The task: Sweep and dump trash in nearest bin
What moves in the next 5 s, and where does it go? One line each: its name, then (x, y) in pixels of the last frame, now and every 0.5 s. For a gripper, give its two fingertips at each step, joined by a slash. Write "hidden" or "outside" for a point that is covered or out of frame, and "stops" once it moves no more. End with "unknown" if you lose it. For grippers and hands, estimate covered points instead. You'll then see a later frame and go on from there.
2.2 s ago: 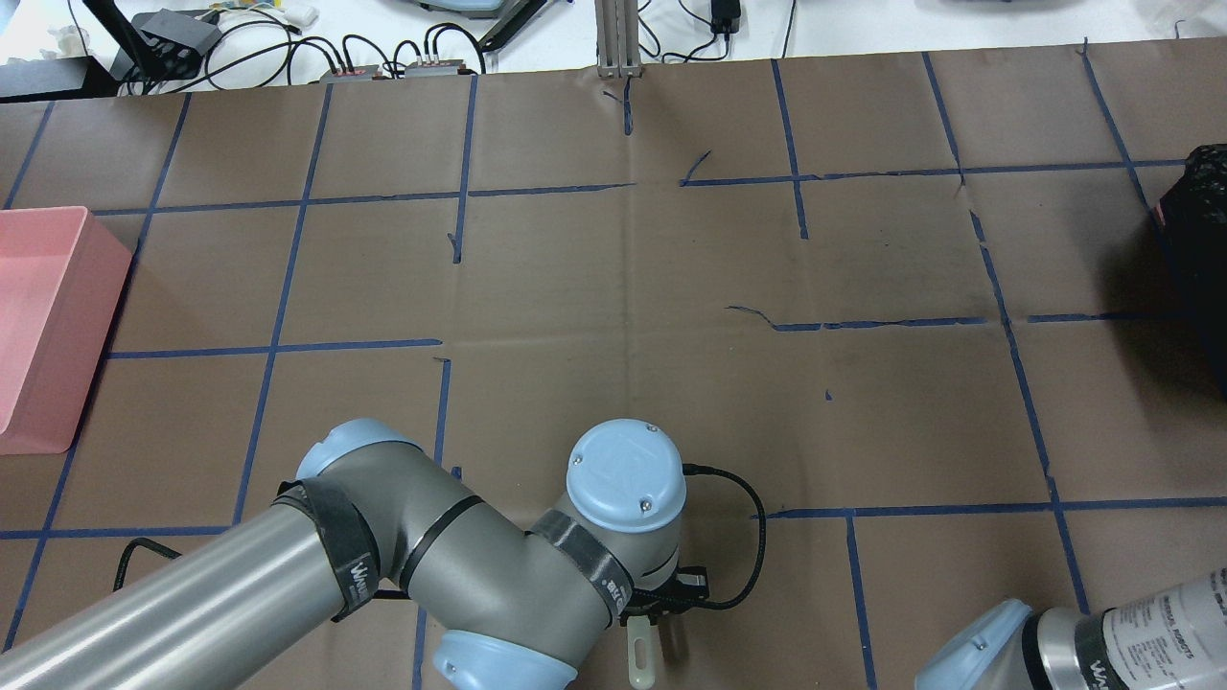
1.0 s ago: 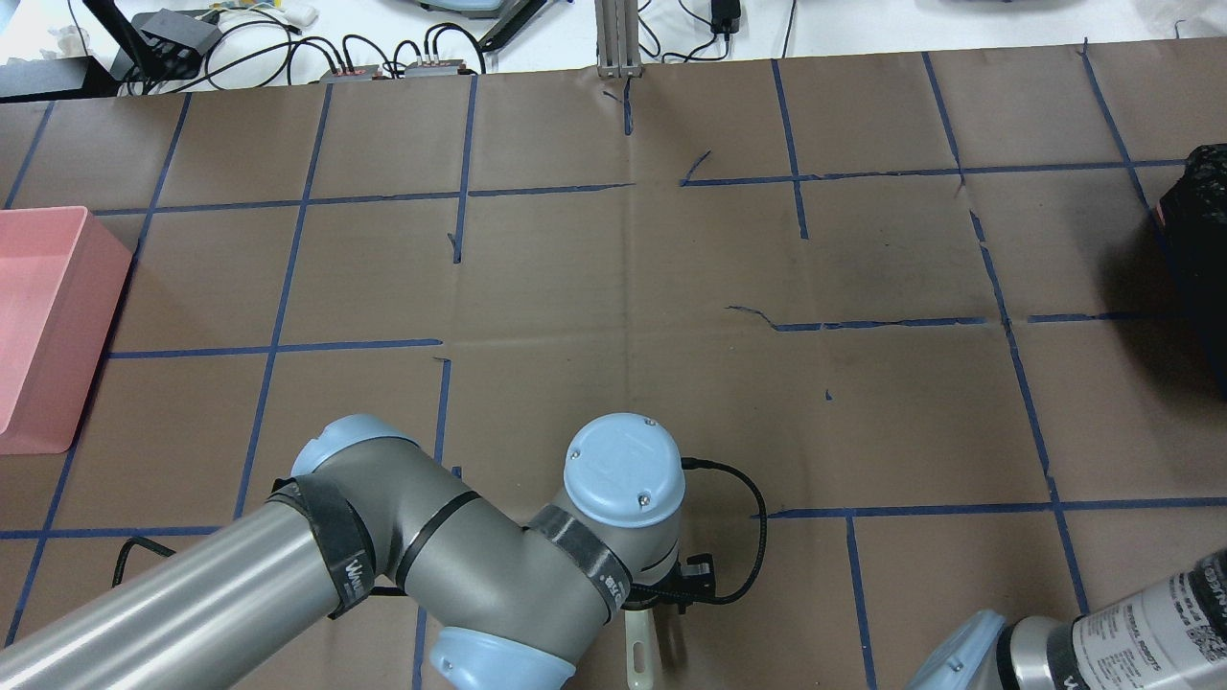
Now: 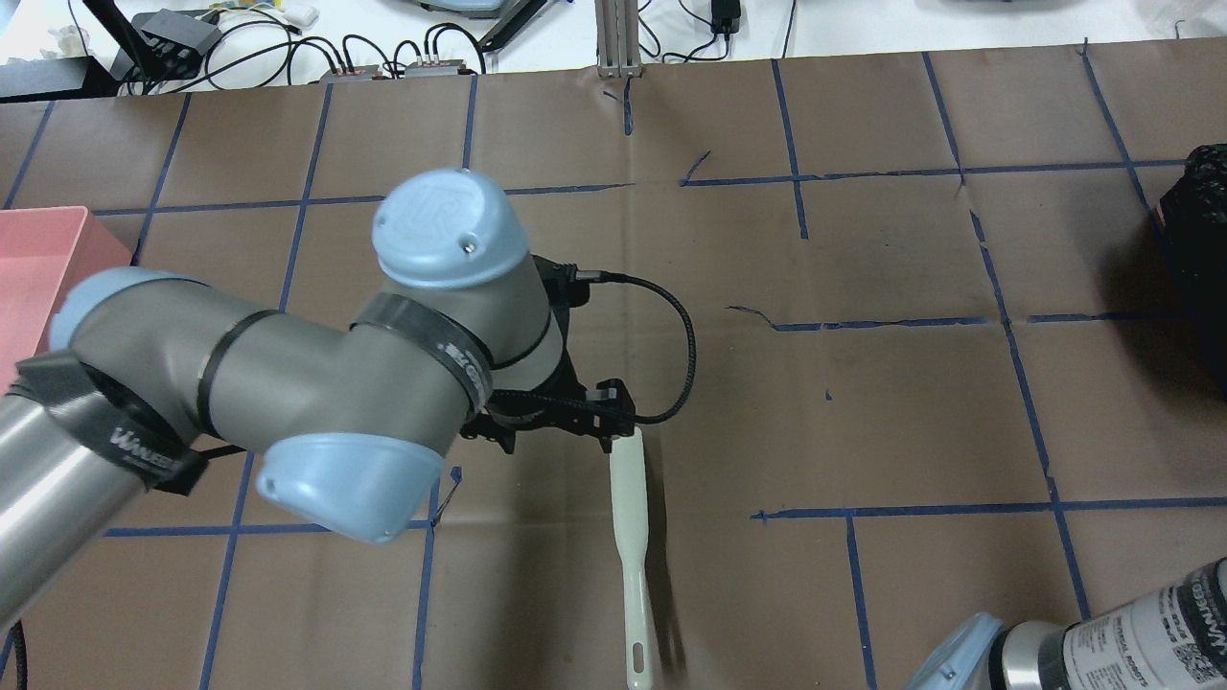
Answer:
white dustpan: hidden hidden hidden hidden hidden hidden hidden (1225, 84) (1165, 93) (1004, 75) (827, 68)
robot's left gripper: (517, 447)/(606, 447) (384, 365)/(477, 366) (264, 325)/(363, 324) (243, 318)/(343, 319) (253, 318)/(352, 318) (255, 326)/(355, 326) (252, 330)/(353, 329) (242, 327)/(345, 327) stops
robot's right gripper: outside outside outside outside outside outside outside outside outside (1150, 57)/(1156, 24) (917, 102)/(934, 77)

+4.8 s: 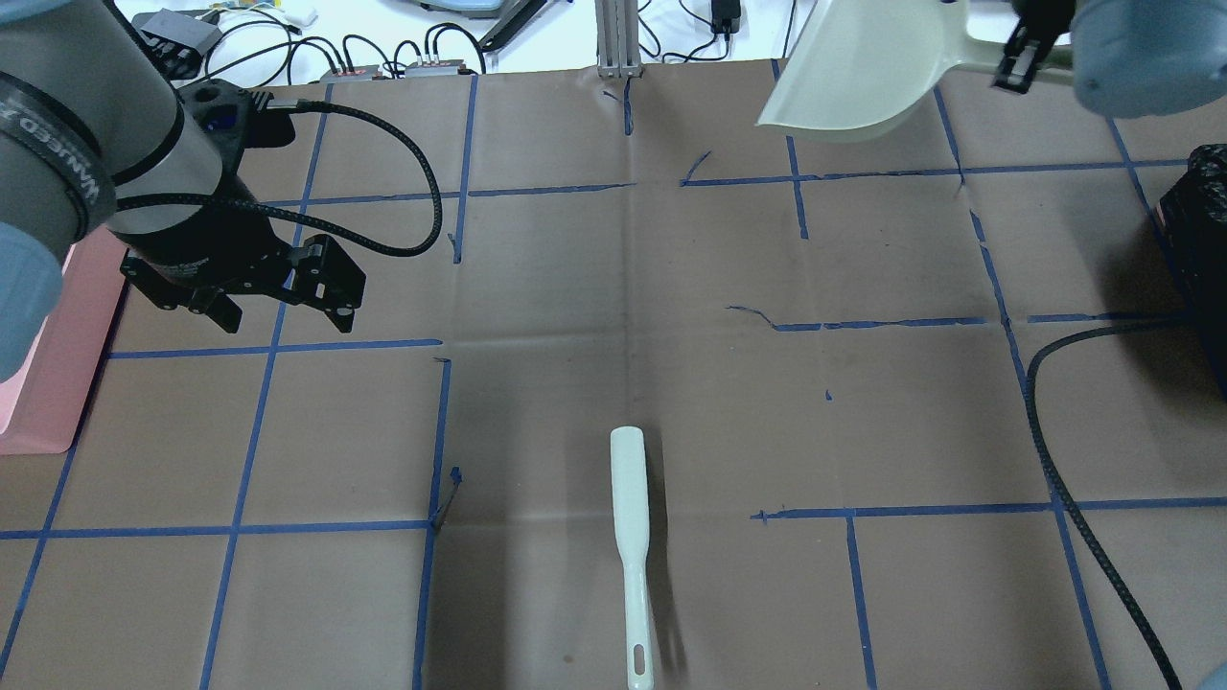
white dustpan: (882, 57) (732, 85) (657, 137) (624, 198) (619, 225) (617, 232) stops
robot's right gripper: (992, 83)/(1006, 55) (800, 141)/(822, 124) (697, 205)/(722, 196) (648, 263)/(674, 257) (625, 291)/(650, 288) (618, 298)/(643, 295) (612, 300)/(636, 298) (609, 298)/(646, 295) (602, 274)/(675, 269) (683, 272)/(765, 260) (851, 281)/(944, 265)

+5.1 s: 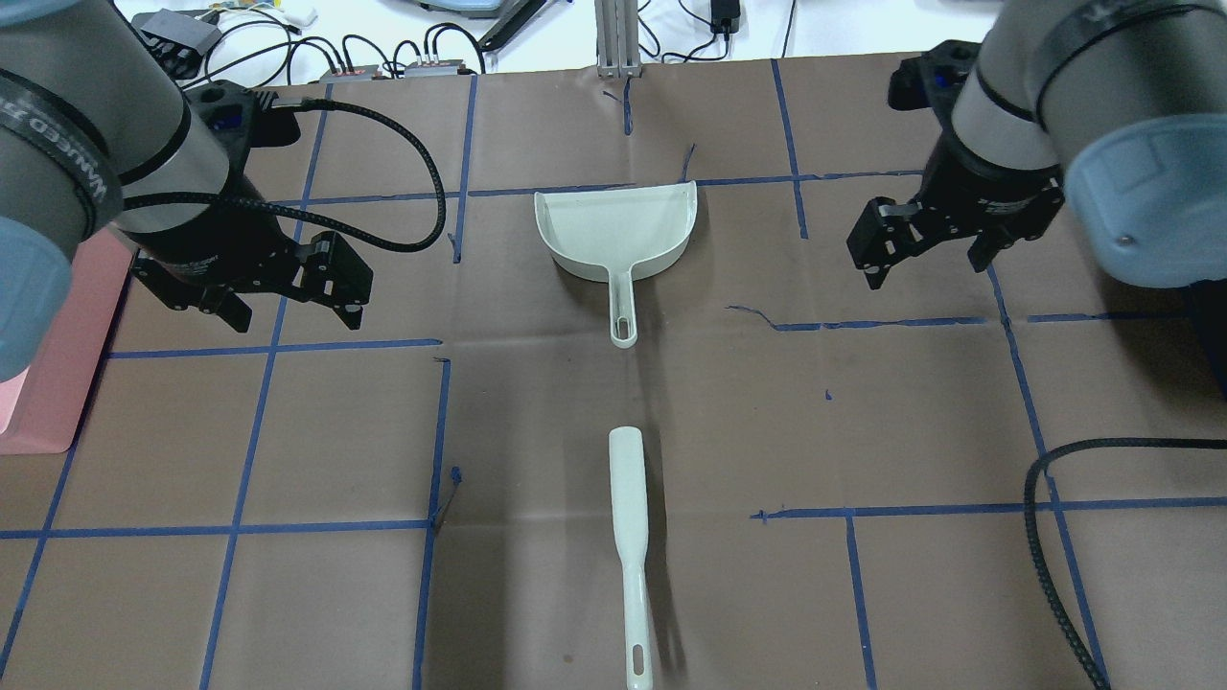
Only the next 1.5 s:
robot's right gripper: (875, 280)/(970, 264) (903, 257)/(1003, 243) (865, 245)/(962, 228) (862, 246)/(958, 228)

